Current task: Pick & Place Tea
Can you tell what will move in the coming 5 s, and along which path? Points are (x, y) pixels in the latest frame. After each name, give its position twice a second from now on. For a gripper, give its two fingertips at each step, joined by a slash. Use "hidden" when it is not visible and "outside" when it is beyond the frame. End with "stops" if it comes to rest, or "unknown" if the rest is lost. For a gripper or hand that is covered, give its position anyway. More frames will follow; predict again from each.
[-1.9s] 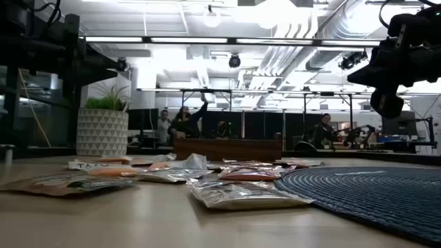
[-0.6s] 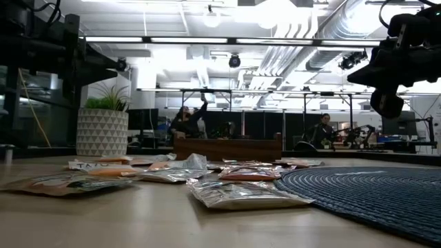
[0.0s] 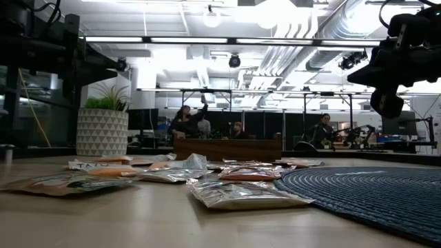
robot's right gripper: (347, 79)/(347, 80) (347, 79)/(347, 80) (347, 79)/(347, 80) (347, 79)/(347, 81) (347, 79)/(347, 81) (345, 81)/(345, 82) (343, 83)/(343, 84) (333, 78)/(333, 79) (323, 101)/(323, 102) (304, 122)/(304, 122) (305, 140)/(310, 143)

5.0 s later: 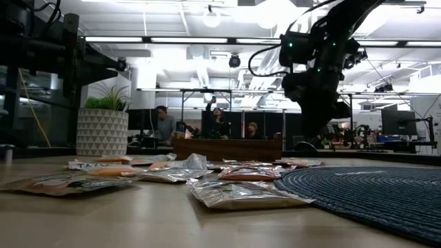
white and orange tea packet: (299, 163) (299, 163) (299, 163) (299, 162) (301, 161) (305, 157) (295, 144) (275, 125) (263, 124) (260, 132) (260, 145)
robot's right gripper: (305, 140)/(310, 143) (301, 149)/(311, 150) (306, 159)/(318, 158) (306, 170)/(319, 168) (311, 172)/(317, 171) (318, 166)/(318, 166) (307, 131)/(307, 131) (278, 110)/(278, 110) (264, 121)/(264, 121) (265, 131)/(265, 131) (265, 134)/(265, 131)

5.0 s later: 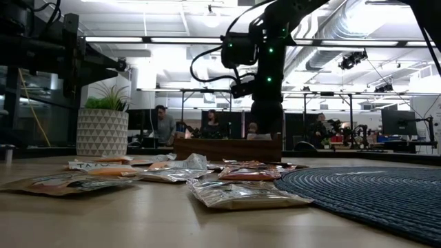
white and orange tea packet: (179, 164) (179, 164) (179, 164) (179, 164) (179, 164) (179, 164) (165, 163) (163, 164) (166, 155) (199, 109) (234, 98)
robot's right gripper: (265, 134)/(265, 131) (261, 126)/(261, 122) (243, 118)/(242, 121) (224, 128)/(229, 135) (197, 143)/(215, 154) (191, 152)/(216, 165) (172, 164)/(197, 176) (190, 174)/(191, 175) (188, 153)/(188, 153) (213, 97)/(213, 97) (251, 88)/(251, 88)

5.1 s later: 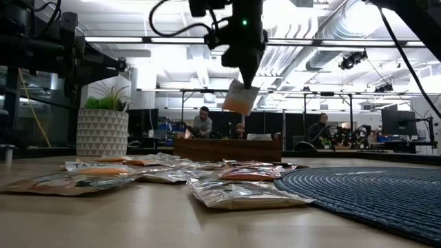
white and orange tea packet: (240, 98) (252, 117) (261, 134) (262, 140) stops
robot's right gripper: (251, 88)/(251, 88) (268, 108)/(268, 108) (266, 123)/(266, 123) (267, 131)/(267, 129) (267, 132)/(265, 124) (249, 108)/(248, 105) (212, 98)/(209, 100) (176, 117)/(175, 119) (168, 118)/(181, 124) (164, 139)/(181, 145) (164, 151)/(181, 156)

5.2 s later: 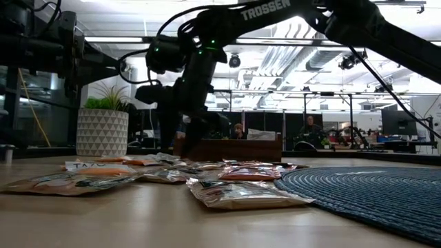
white and orange tea packet: (152, 160) (159, 153) (166, 146) (183, 134) (234, 111) (253, 123) (263, 136) (261, 141) stops
robot's right gripper: (164, 153)/(181, 158) (165, 158)/(177, 161) (172, 159)/(172, 159) (199, 126)/(199, 126) (243, 102)/(243, 102) (264, 108)/(264, 108) (268, 125)/(268, 125) (265, 132)/(265, 132) (265, 137)/(265, 131) (265, 120)/(263, 113) (274, 130)/(263, 130)

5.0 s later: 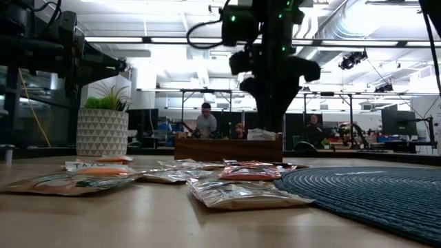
brown foil tea packet: (248, 163) (248, 163) (247, 163) (243, 163) (242, 163) (242, 163) (241, 163) (238, 163) (234, 163) (229, 162) (223, 162)
shiny foil tea packet: (281, 167) (281, 167) (280, 166) (278, 166) (277, 166) (277, 166) (276, 166) (272, 165) (268, 164) (259, 160) (248, 154)
robot's right gripper: (274, 128)/(264, 128) (277, 151)/(266, 152) (276, 164)/(265, 164) (269, 164)/(267, 164) (267, 163)/(266, 162) (271, 153)/(263, 153) (274, 156)/(259, 154) (274, 173)/(259, 171) (270, 177)/(262, 176) (262, 174)/(261, 173) (243, 135)/(243, 135)

